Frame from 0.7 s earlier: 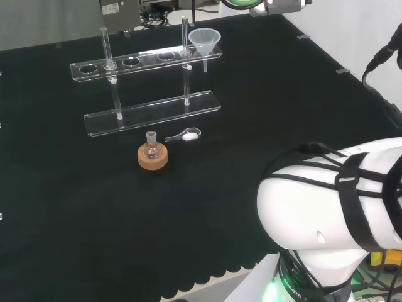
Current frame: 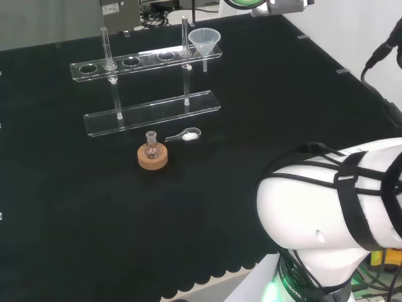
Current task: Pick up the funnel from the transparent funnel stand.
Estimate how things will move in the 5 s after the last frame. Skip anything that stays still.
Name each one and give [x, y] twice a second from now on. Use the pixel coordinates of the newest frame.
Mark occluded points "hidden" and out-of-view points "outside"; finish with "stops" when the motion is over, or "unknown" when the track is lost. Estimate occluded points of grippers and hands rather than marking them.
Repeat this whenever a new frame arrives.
robot's hand: outside outside outside outside outside [207, 8] [200, 20] [195, 31] [196, 37] [197, 39] [198, 41]

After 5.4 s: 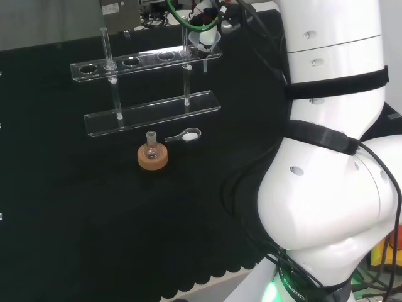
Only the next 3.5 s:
translucent plastic funnel: [205, 43] [205, 45] [205, 46] [206, 47] [207, 48] [208, 44] [208, 24] [209, 16]
robot's hand: [199, 41] [201, 43] [202, 42] [201, 41] [202, 43] [212, 43] [212, 20] [213, 12]

